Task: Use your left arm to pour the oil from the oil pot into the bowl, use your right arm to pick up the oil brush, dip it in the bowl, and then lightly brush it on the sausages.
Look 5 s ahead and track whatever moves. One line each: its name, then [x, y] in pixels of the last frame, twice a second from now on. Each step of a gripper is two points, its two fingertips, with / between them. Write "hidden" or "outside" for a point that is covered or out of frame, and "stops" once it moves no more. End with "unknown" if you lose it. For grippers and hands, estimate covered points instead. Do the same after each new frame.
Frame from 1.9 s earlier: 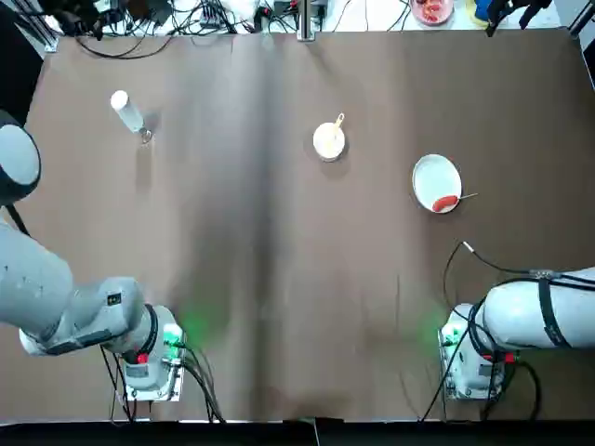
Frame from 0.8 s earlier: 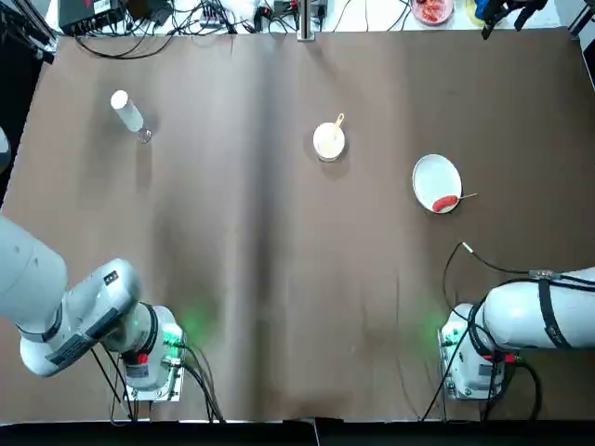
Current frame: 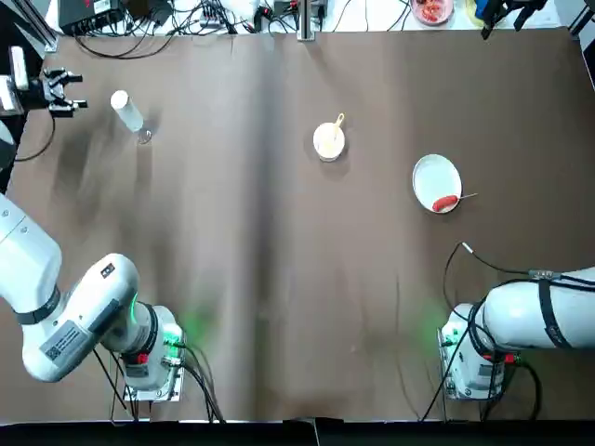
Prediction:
clear oil bottle with white cap: [131, 117] [131, 117] [131, 117] [133, 116] [132, 117] [131, 117] [131, 117] [131, 117] [132, 115] [135, 104] [141, 90]
left gripper: [83, 78]/[87, 104] [91, 88]/[96, 112] [107, 90]/[111, 112] [117, 95]/[123, 117] [116, 97]/[122, 121] [117, 103]/[122, 127] [122, 106]/[128, 129] [129, 104]/[135, 126] [136, 101]/[141, 122] [141, 91]/[145, 109] [149, 79]/[152, 95]

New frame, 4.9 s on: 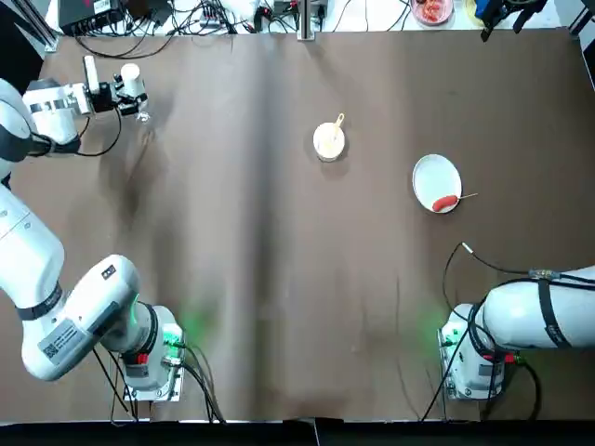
clear oil bottle with white cap: [136, 93] [155, 84] [184, 83] [218, 87] [245, 100] [273, 115] [295, 124] [303, 123] [306, 121] [295, 107] [258, 85]
left gripper: [143, 82]/[147, 97] [163, 73]/[166, 90] [192, 74]/[195, 91] [225, 79]/[229, 96] [251, 92]/[257, 111] [279, 106]/[287, 126] [301, 115]/[307, 136] [310, 115]/[315, 137] [312, 112]/[318, 134] [301, 99]/[308, 120] [263, 77]/[270, 98]
right gripper: [484, 41]/[516, 33] [482, 44]/[514, 36] [481, 46]/[513, 38] [481, 47]/[512, 39] [481, 47]/[512, 39] [480, 48]/[512, 40] [479, 49]/[510, 41] [477, 50]/[509, 42] [476, 50]/[507, 43] [478, 47]/[509, 40] [457, 61]/[486, 52]

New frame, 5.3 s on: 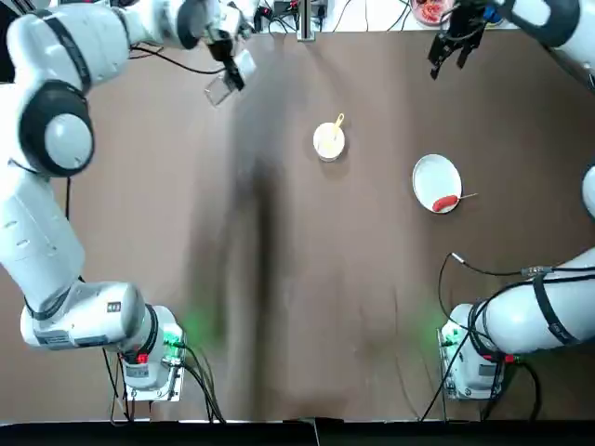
clear oil bottle with white cap: [231, 78] [191, 77] [162, 83] [148, 88] [138, 97] [134, 108] [132, 114] [131, 123] [130, 127] stops
left gripper: [235, 70]/[242, 89] [196, 71]/[203, 89] [168, 76]/[172, 94] [155, 82]/[158, 98] [146, 87]/[147, 103] [143, 99]/[142, 114] [140, 103]/[139, 119] [139, 112]/[138, 129] [138, 116]/[137, 135] [137, 118]/[136, 139] [127, 114]/[130, 139]
right gripper: [433, 78]/[460, 68] [388, 95]/[411, 89] [340, 101]/[358, 98] [341, 101]/[353, 97] [345, 103]/[354, 99] [339, 107]/[347, 103] [339, 118]/[347, 114] [338, 124]/[344, 121] [337, 126]/[342, 123] stops

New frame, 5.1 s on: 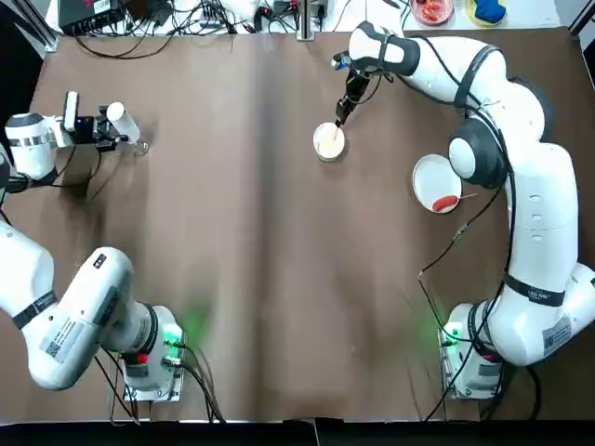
orange oil brush: [332, 136] [332, 136] [332, 136] [333, 134] [343, 129] [354, 123] [399, 113] [439, 140] [443, 169] [445, 177] [451, 174]
left gripper: [124, 112]/[128, 138] [111, 107]/[113, 137] [87, 68]/[84, 93] [135, 57]/[130, 81] [170, 60]/[168, 77] [203, 64]/[205, 75] [206, 43]/[205, 56] [188, 43]/[167, 41] [161, 35]/[129, 31] [144, 28]/[109, 28] [136, 29]/[98, 27]
right gripper: [337, 126]/[340, 125] [337, 126]/[340, 125] [337, 125]/[340, 125] [337, 123]/[340, 124] [347, 115]/[351, 116] [358, 107]/[362, 108] [405, 95]/[409, 97] [442, 121]/[447, 123] [445, 150]/[449, 151] [447, 159]/[451, 159] [452, 158]/[456, 158]

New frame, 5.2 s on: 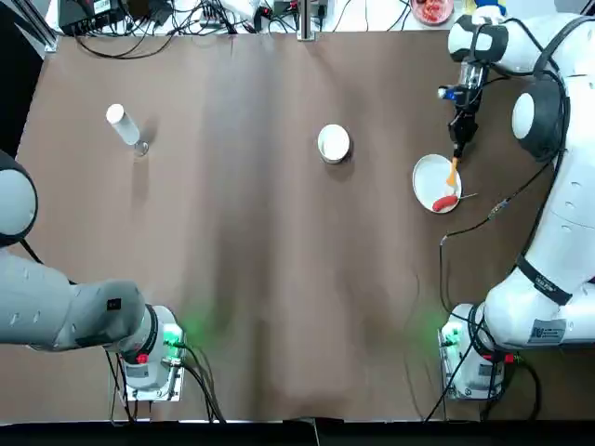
orange oil brush: [453, 173] [455, 168] [444, 174] [433, 181] [440, 181] [454, 171] [451, 168] [438, 179] [429, 188] [438, 185] [451, 175]
right gripper: [454, 157]/[458, 158] [454, 151]/[458, 151] [443, 158]/[447, 158] [431, 165]/[435, 165] [437, 164]/[442, 164] [451, 155]/[456, 155] [447, 153]/[452, 153] [434, 165]/[439, 164] [425, 173]/[429, 172] [433, 170]/[437, 169] [446, 160]/[450, 159]

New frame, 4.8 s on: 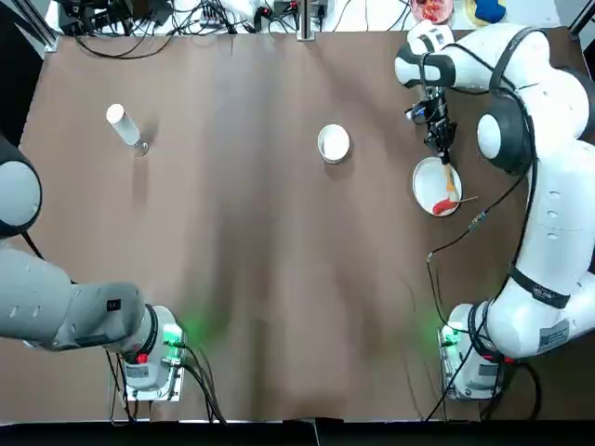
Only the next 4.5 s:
orange oil brush: [449, 179] [454, 168] [447, 174] [438, 182] [423, 181] [403, 169] [383, 152] [360, 130] [350, 123] [343, 128]
right gripper: [443, 164]/[448, 164] [449, 153]/[453, 152] [441, 160]/[446, 159] [433, 167]/[437, 166] [419, 167]/[423, 166] [402, 153]/[406, 153] [385, 135]/[390, 136] [368, 114]/[372, 116] [359, 108]/[363, 111] [353, 115]/[357, 118]

